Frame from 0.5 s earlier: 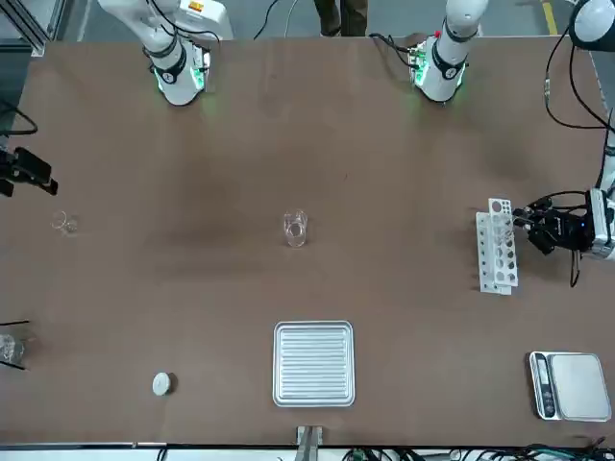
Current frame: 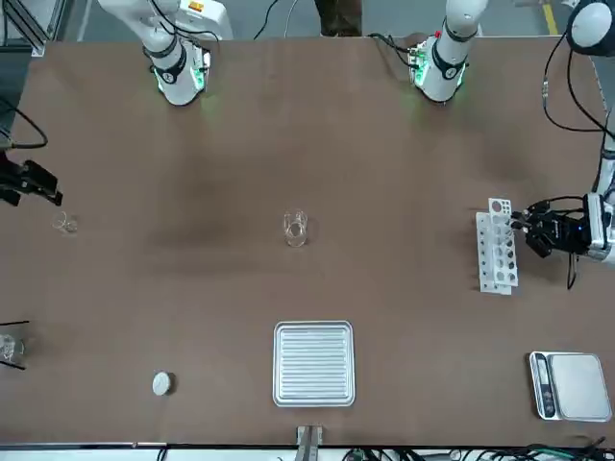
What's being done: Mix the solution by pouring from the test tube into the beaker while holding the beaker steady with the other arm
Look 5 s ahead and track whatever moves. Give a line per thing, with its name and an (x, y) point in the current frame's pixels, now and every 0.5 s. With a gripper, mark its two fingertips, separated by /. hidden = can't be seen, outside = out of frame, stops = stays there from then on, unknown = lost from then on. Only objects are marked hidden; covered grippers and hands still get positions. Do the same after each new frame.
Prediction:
left gripper: (60, 205)/(15, 205) (64, 202)/(21, 202) (69, 200)/(26, 200) (71, 189)/(28, 189) (74, 181)/(31, 181) (80, 177)/(37, 178) (77, 176)/(33, 177) (75, 176)/(31, 177) stops
right gripper: (511, 215)/(511, 226) (510, 219)/(510, 229) (510, 222)/(510, 233) (508, 225)/(508, 235) (506, 226)/(506, 236) (503, 228)/(503, 238) (502, 229)/(502, 240) (501, 228)/(502, 244) (508, 221)/(509, 252) (529, 211)/(532, 249) (571, 195)/(575, 236)

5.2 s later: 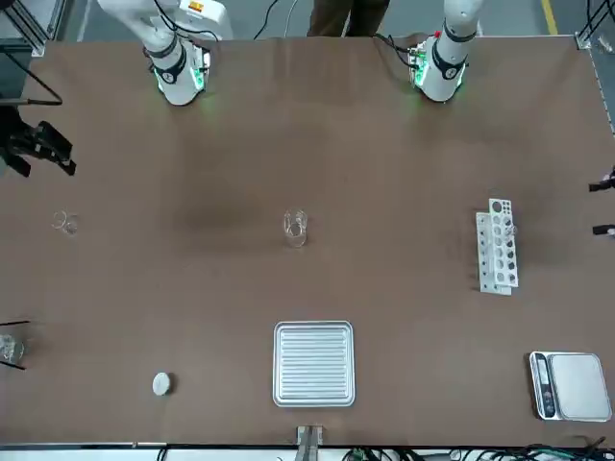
left gripper: (72, 175)/(27, 177) (68, 180)/(21, 181) (68, 181)/(20, 182) (68, 179)/(21, 180) (67, 177)/(20, 177) (66, 175)/(19, 174) (61, 175)/(15, 172) (57, 174)/(11, 172) (54, 174)/(7, 172) stops
right gripper: (588, 188)/(592, 230) (573, 177)/(577, 228) (557, 172)/(573, 228) (543, 180)/(571, 228) (532, 192)/(568, 226) (520, 204)/(564, 224) (514, 198)/(561, 209) (511, 193)/(558, 198) (498, 197)/(544, 197) (488, 192)/(533, 188) (491, 179)/(536, 176)

